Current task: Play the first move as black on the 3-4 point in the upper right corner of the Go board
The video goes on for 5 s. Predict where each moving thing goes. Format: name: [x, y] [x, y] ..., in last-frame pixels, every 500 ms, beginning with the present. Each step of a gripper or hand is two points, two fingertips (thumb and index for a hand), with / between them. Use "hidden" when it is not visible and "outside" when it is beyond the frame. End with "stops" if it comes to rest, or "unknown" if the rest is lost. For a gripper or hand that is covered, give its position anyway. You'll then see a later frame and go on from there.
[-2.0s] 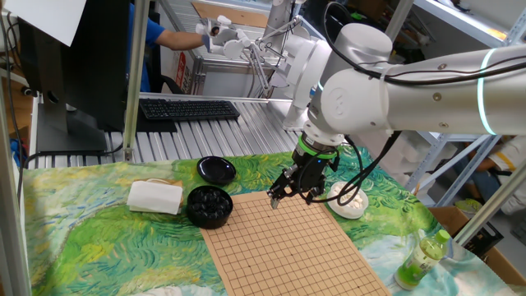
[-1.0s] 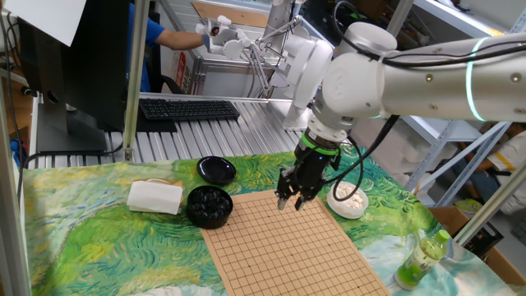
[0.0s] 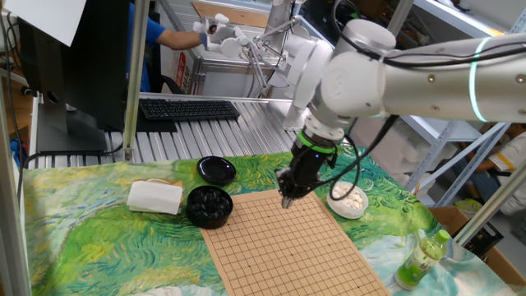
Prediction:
human hand: [210, 28]/[215, 25] [205, 25]/[210, 22] [199, 23]/[204, 21] [195, 23]/[200, 21] [191, 25]/[196, 22] [189, 25]/[194, 23] [187, 24]/[192, 21] [187, 25]/[192, 22] [186, 25]/[191, 22] [187, 23]/[192, 21] [198, 19]/[203, 16]
gripper: [281, 205]/[281, 205] [272, 197]/[272, 197] [259, 192]/[259, 192] [249, 187]/[249, 187] [243, 187]/[243, 187] [238, 191]/[238, 191] [234, 190]/[234, 190] [232, 194]/[232, 194] [234, 195]/[234, 195] stops

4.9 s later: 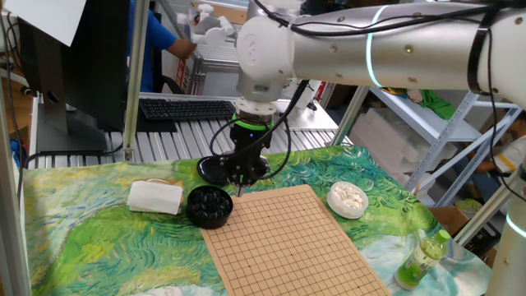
human hand: [194, 20]/[199, 17] [212, 16]/[218, 12] [220, 16]/[226, 13] [219, 13]/[224, 10] [218, 12]/[224, 8] [218, 12]/[224, 8] [215, 12]/[221, 8] [210, 11]/[216, 7] [208, 11]/[214, 8] [205, 14]/[210, 11] [204, 17]/[209, 14]
gripper: [237, 198]/[237, 198] [238, 199]/[238, 199] [237, 198]/[237, 198] [236, 197]/[236, 197] [237, 198]/[237, 198] [238, 198]/[238, 198] [236, 196]/[236, 196] [225, 192]/[225, 192] [218, 187]/[218, 187] [208, 186]/[214, 189] [204, 189]/[211, 191]

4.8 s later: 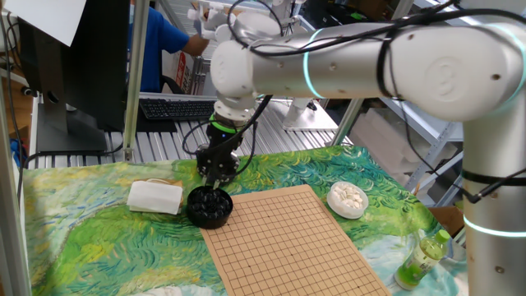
black Go stone: [210, 208] [210, 208] [210, 208] [210, 208] [210, 208] [210, 208] [214, 201] [219, 198] [227, 197] [238, 196] [248, 192]
human hand: [204, 16]/[209, 12] [203, 19]/[208, 15] [203, 22]/[208, 19] [203, 25]/[208, 22] [203, 27]/[208, 23] [204, 27]/[209, 24] [206, 25]/[211, 21] [209, 22]/[214, 19] [214, 22]/[219, 19] [220, 24]/[225, 20] [225, 24]/[231, 21]
gripper: [205, 188]/[211, 190] [204, 189]/[211, 191] [205, 195]/[211, 197] [205, 200]/[212, 202] [205, 202]/[211, 204] [205, 203]/[211, 204] [212, 200]/[213, 200] [218, 197]/[219, 198] [226, 195]/[227, 195] [237, 195]/[238, 195] [248, 191]/[249, 191]

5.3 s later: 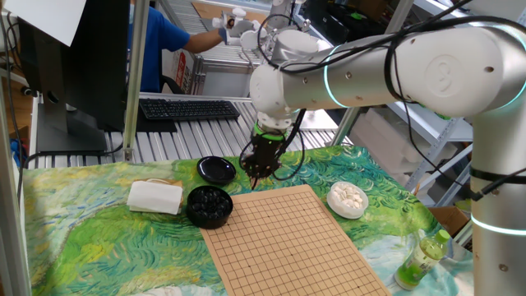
black Go stone: [252, 188] [258, 184] [264, 179] [264, 178] [264, 179] [264, 179] [265, 179] [264, 179] [264, 178] [263, 178] [276, 170]
human hand: [228, 23]/[233, 20] [231, 22]/[236, 18] [234, 20]/[239, 17] [232, 20]/[237, 16] [226, 19]/[231, 16] [214, 17]/[219, 14] [202, 15]/[207, 12] [198, 16]/[203, 13] [196, 19]/[201, 16] [196, 20]/[201, 16] [206, 20]/[211, 16]
gripper: [252, 187]/[253, 187] [261, 179]/[262, 179] [264, 177]/[265, 177] [264, 176]/[265, 176] [265, 177]/[266, 177] [263, 177]/[264, 177] [264, 177]/[265, 177] [264, 177]/[265, 177] [264, 177]/[265, 177] [264, 176]/[265, 176] [276, 170]/[277, 169]

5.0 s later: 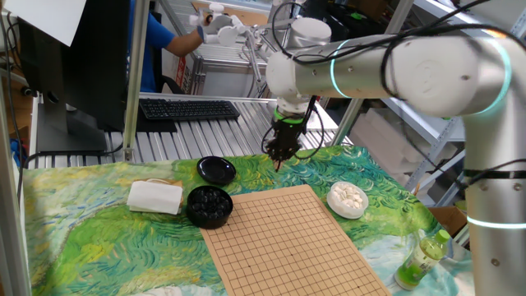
black Go stone: [276, 170] [286, 172] [293, 180] [297, 189] stops
human hand: [206, 20]/[211, 16] [211, 23]/[216, 19] [216, 28]/[221, 25] [218, 34]/[223, 30] [218, 34]/[223, 30] [218, 34]/[223, 30] [218, 34]/[223, 30] [218, 34]/[223, 30] [214, 31]/[219, 28] [205, 24]/[210, 21] [199, 19]/[204, 16]
gripper: [276, 170]/[277, 169] [285, 169]/[286, 169] [294, 180]/[295, 180] [297, 187]/[297, 187] stops

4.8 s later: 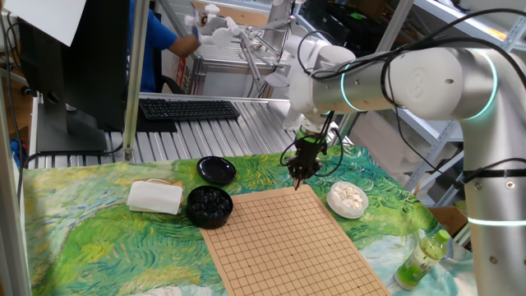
black Go stone: [296, 188] [296, 188] [297, 189] [298, 192] [300, 194] [300, 196] [301, 197] [301, 199] stops
gripper: [296, 187]/[297, 187] [296, 187]/[297, 187] [296, 187]/[297, 187] [298, 188]/[298, 189] [300, 192]/[301, 192] [301, 196]/[302, 196] [302, 197]/[302, 197] stops

